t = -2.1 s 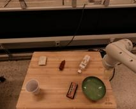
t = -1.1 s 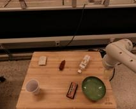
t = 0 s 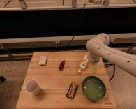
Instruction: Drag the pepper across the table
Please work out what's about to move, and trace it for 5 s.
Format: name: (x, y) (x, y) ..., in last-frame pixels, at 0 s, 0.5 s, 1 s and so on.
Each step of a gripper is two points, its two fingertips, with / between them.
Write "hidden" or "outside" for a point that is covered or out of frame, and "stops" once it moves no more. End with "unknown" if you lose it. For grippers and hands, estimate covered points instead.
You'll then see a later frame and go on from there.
robot's right gripper: (92, 73)/(87, 59) (88, 71)/(82, 57) (82, 70)/(76, 57) (79, 69)/(72, 57) (75, 69)/(68, 58) (74, 69)/(66, 59) (74, 69)/(64, 60) (73, 69)/(63, 60) (72, 69)/(62, 61) (71, 69)/(61, 62) (70, 69)/(60, 62)

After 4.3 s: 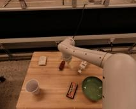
robot's right gripper: (71, 69)/(61, 61) (70, 69)/(60, 62) (70, 69)/(59, 63) (70, 69)/(59, 63) (69, 70)/(59, 63) (69, 70)/(60, 63) (69, 70)/(60, 64) (70, 69)/(60, 63) (69, 69)/(60, 64) (68, 68)/(62, 64) (66, 67)/(64, 66)

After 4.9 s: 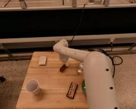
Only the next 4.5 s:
dark red pepper: (64, 67) (64, 67) (65, 68) (65, 67) (65, 68) (66, 68) (67, 69) (67, 72) (67, 74) (66, 75)
robot's right gripper: (67, 67)/(63, 65) (66, 66)/(65, 66) (66, 66)/(65, 66) (66, 66)/(66, 66) (67, 66)/(66, 66) (67, 67)/(66, 66) (68, 68)/(67, 67) (68, 70)/(67, 69) (69, 72)/(68, 71) (67, 73)/(66, 73)

